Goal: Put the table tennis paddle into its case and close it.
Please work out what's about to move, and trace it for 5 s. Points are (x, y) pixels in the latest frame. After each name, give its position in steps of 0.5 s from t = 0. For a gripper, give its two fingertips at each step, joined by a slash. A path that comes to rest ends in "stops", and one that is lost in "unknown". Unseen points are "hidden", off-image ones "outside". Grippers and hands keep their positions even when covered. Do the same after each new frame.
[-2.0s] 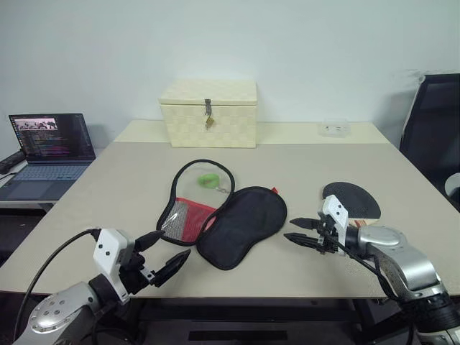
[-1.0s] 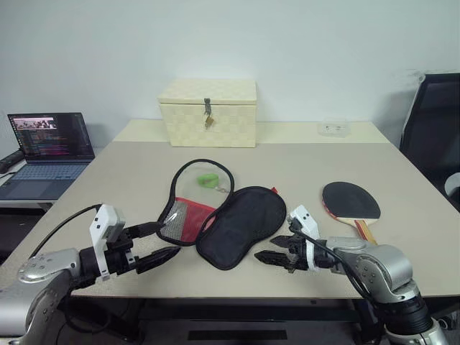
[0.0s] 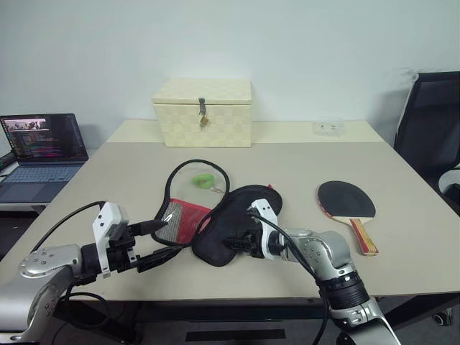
table tennis paddle: (349, 207) (349, 207) (349, 207) (349, 207) (349, 207) (349, 207) (353, 203) (341, 151) (286, 188) (292, 192) (291, 196)
black and red paddle case: (216, 212) (234, 211) (255, 207) (260, 206) stops
green plush zipper charm: (203, 181) (209, 183) (226, 183) (229, 183) stops
left gripper: (168, 222)/(184, 247) (181, 215)/(195, 241) (191, 216)/(204, 243) (198, 216)/(210, 243) (207, 213)/(218, 239) (212, 209)/(222, 234) (208, 209)/(217, 235) stops
right gripper: (224, 240)/(223, 243) (266, 232)/(264, 235) (293, 224)/(291, 227) (310, 202)/(303, 216) (369, 206)/(348, 215) (368, 215)/(347, 224) (361, 215)/(352, 221) (346, 170)/(340, 173) (293, 206)/(287, 210) (298, 209)/(292, 213) (298, 208)/(286, 211)

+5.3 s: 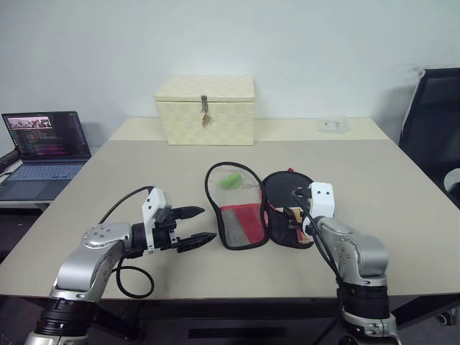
table tennis paddle: (291, 199) (294, 200) (297, 200) (294, 199) (289, 198) (289, 198) (281, 199) (263, 212) (257, 227) (259, 231) (259, 231)
black and red paddle case: (262, 206) (264, 207) (280, 204) (289, 205) (288, 208) (288, 208) (280, 207) (261, 221) (256, 239) (258, 243) (258, 243)
green plush zipper charm: (231, 182) (233, 182) hidden hidden (234, 192) (234, 192) (228, 193) (219, 193) stops
left gripper: (205, 210)/(217, 234) (201, 206)/(207, 216) (241, 193)/(242, 195) (259, 185)/(260, 188) (238, 189)/(238, 192) (230, 192)/(230, 195) (224, 206)/(224, 209) (219, 231)/(219, 234) (218, 242)/(218, 245) (217, 239)/(218, 242) (212, 229)/(213, 232)
right gripper: (298, 207)/(283, 210) (309, 195)/(288, 208) (328, 198)/(307, 213) (335, 200)/(313, 211) (328, 204)/(308, 209) (310, 210)/(302, 214) (292, 213)/(289, 217) (271, 228)/(269, 232) (266, 245)/(264, 248) (271, 247)/(269, 251) (279, 200)/(263, 212)

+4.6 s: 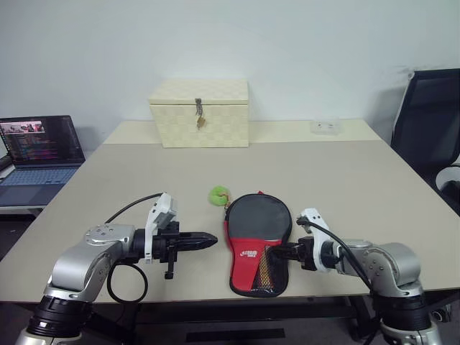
green plush zipper charm: (218, 196) (218, 196) (225, 194) (225, 194) (225, 194) (228, 194) (227, 195) stops
left gripper: (217, 238)/(218, 241) (211, 226)/(211, 229) (202, 200)/(215, 211) (208, 194)/(225, 207) (217, 196)/(227, 205) (224, 199)/(227, 203) (212, 194)/(222, 210) (218, 186)/(234, 200) (227, 191)/(238, 200) (236, 198)/(239, 202) (235, 198)/(237, 201)
right gripper: (272, 247)/(270, 251) (280, 188)/(262, 202) (266, 208)/(246, 220) (263, 213)/(243, 225) (264, 213)/(246, 225) (266, 214)/(249, 226) (268, 215)/(251, 228) (269, 215)/(252, 228) (268, 216)/(252, 229) (268, 218)/(252, 231) (260, 218)/(247, 230)

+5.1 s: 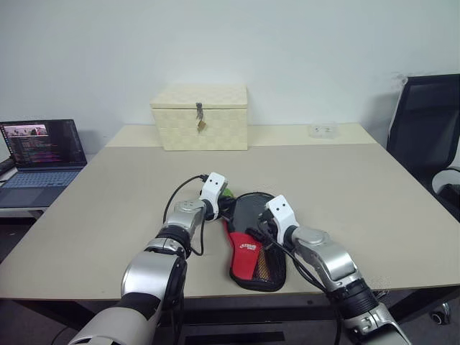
green plush zipper charm: (224, 196) (222, 198) (214, 201) (215, 201) (216, 199) (219, 196) (236, 188) (246, 185) hidden hidden hidden
left gripper: (234, 198)/(236, 201) (232, 198)/(234, 201) (224, 196)/(225, 198) (214, 188)/(233, 195) (216, 189)/(229, 194) (224, 191)/(228, 194) (239, 185)/(241, 188) (248, 181)/(250, 184) (265, 185)/(267, 188) (278, 192)/(282, 196) (291, 199)/(297, 204)
right gripper: (258, 218)/(246, 230) (255, 218)/(241, 231) (257, 218)/(244, 230) (257, 218)/(244, 231) (258, 217)/(245, 230) (260, 217)/(247, 228) (259, 220)/(247, 232) (261, 233)/(249, 244) (259, 242)/(247, 254) stops

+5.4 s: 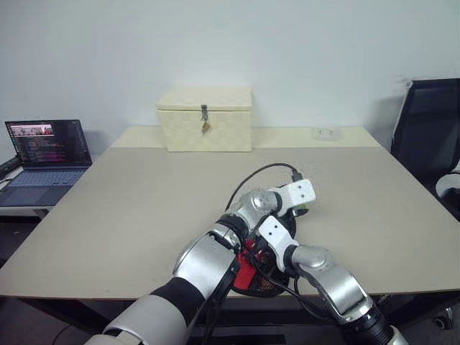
table tennis paddle: (264, 233) (264, 232) (265, 232) (267, 231) (267, 231) (268, 232) (270, 233) (272, 234) (277, 237) (275, 237) (273, 238)
black and red paddle case: (262, 245) (261, 244) (263, 244) (264, 244) (264, 244) (266, 245) (267, 245) (270, 246) (273, 250) (271, 251) (270, 252)
green plush zipper charm: (300, 206) (292, 201) (292, 199) (291, 196) (290, 197) (299, 207) (309, 219) (313, 261) (312, 298) (302, 302) (293, 305)
left gripper: (302, 204)/(308, 211) (285, 199)/(294, 210) (275, 203)/(285, 216) (265, 208)/(276, 222) (266, 208)/(277, 223) (270, 214)/(279, 230) (274, 221)/(281, 239) (276, 221)/(284, 240) (277, 220)/(285, 239) (263, 214)/(272, 232) (249, 208)/(258, 226)
right gripper: (255, 242)/(243, 254) (270, 230)/(257, 242) (292, 215)/(278, 226) (314, 201)/(299, 211) (295, 195)/(290, 208) (301, 207)/(299, 215) (314, 222)/(313, 226) (322, 264)/(321, 271) (324, 292)/(322, 299) (319, 254)/(313, 262) (313, 217)/(304, 225)

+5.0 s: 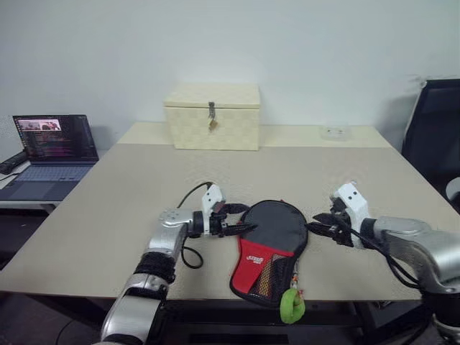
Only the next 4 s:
table tennis paddle: (273, 238) (269, 236) (262, 234) (252, 231) (255, 231) (262, 230) (262, 230) (264, 231) (267, 231)
black and red paddle case: (270, 252) (265, 249) (259, 247) (252, 244) (255, 244) (262, 244) (262, 244) (264, 244) (268, 245)
green plush zipper charm: (293, 305) (291, 298) (288, 288) (288, 272) (292, 273) (300, 274) (303, 276) (311, 284) (318, 300)
left gripper: (249, 208)/(258, 226) (241, 213)/(247, 233) (238, 216)/(244, 237) (235, 218)/(241, 239) (246, 215)/(253, 234) (258, 220)/(263, 240) (263, 221)/(268, 241) (267, 222)/(271, 242) (272, 223)/(276, 243)
right gripper: (313, 217)/(304, 225) (298, 210)/(292, 216) (285, 206)/(281, 210) (267, 198)/(266, 201) (277, 197)/(271, 202) (305, 209)/(292, 216) (307, 253)/(291, 262) (312, 274)/(302, 280) (314, 296)/(312, 299)

